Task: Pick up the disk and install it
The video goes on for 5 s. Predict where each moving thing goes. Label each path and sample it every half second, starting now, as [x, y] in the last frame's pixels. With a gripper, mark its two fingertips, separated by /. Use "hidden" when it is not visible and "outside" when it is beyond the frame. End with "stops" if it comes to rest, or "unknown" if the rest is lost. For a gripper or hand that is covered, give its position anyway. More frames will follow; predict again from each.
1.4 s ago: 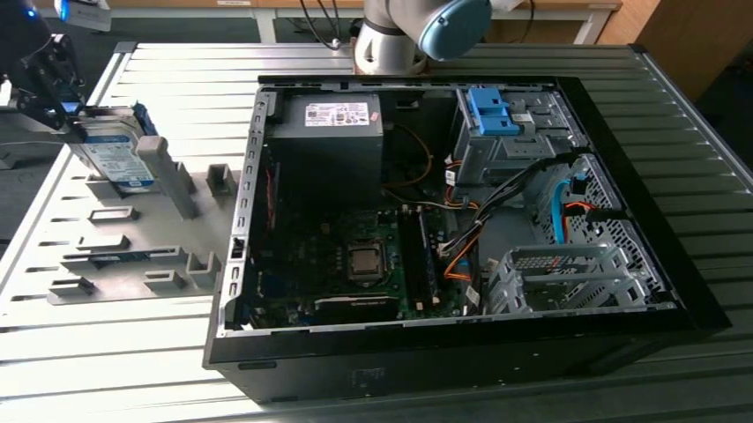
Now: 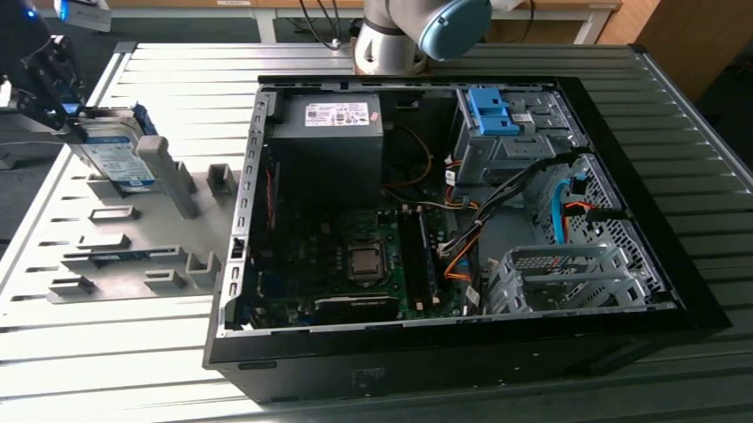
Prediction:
hard disk in blue caddy: [115, 150] [115, 149] [114, 146] [113, 143] [112, 142] [112, 141] [111, 140] [111, 139] stops
gripper: [87, 127]/[79, 142] [86, 125]/[78, 140] [85, 123]/[77, 138] [83, 121]/[75, 136] [81, 118]/[73, 134] [81, 118]/[73, 133] [80, 118]/[73, 133] [79, 116]/[71, 131] [78, 114]/[70, 129] stops

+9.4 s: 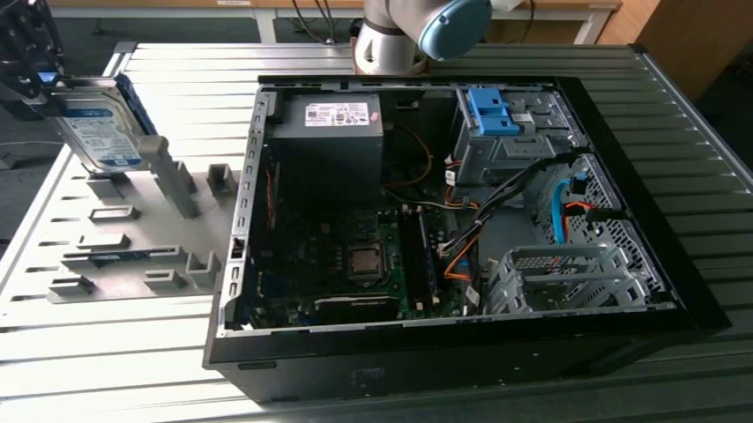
hard disk in blue caddy: [104, 123] [102, 122] [101, 120] [100, 119] [99, 117] [98, 115] [97, 113] [96, 111] [95, 109] [93, 105] [90, 102]
gripper: [68, 100]/[59, 115] [67, 99]/[58, 114] [63, 93]/[54, 108] [62, 92]/[53, 107] [62, 92]/[53, 107] [60, 90]/[51, 105] [59, 88]/[50, 103] [57, 85]/[47, 100] [56, 84]/[47, 100] [49, 74]/[39, 89] [47, 72]/[37, 87]

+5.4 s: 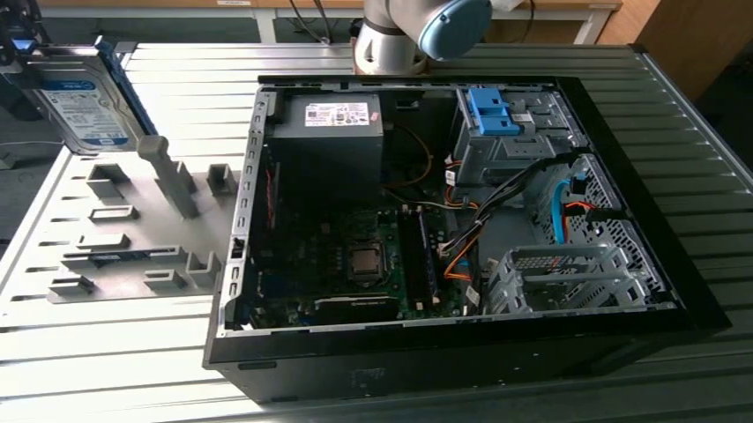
hard disk in blue caddy: [88, 99] [86, 94] [83, 89] [81, 86] stops
gripper: [47, 72]/[37, 87] [47, 71]/[37, 86] [38, 59]/[27, 74] [37, 58]/[27, 73] [37, 57]/[26, 73] stops

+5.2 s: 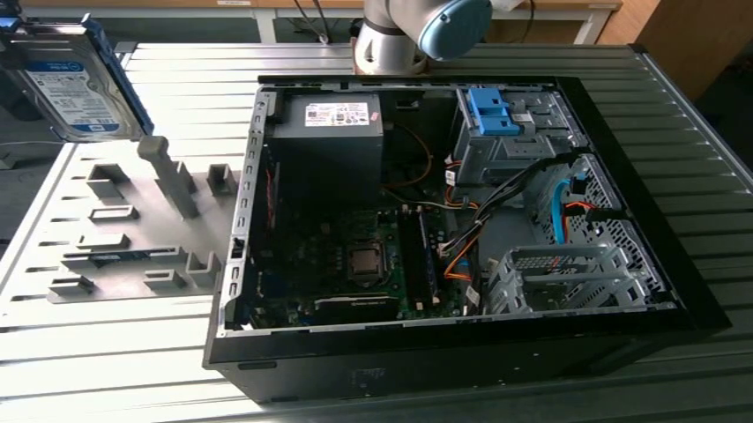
hard disk in blue caddy: [78, 82] [77, 81] [74, 75] [71, 68] [65, 60] [63, 55] [60, 50] [57, 44] [53, 37] [49, 30] [47, 26]
gripper: [34, 53]/[23, 68] [33, 52]/[22, 68] [30, 47]/[19, 63] [22, 37]/[11, 52] [16, 28]/[4, 44] [12, 23]/outside [8, 17]/outside [3, 11]/outside outside outside outside

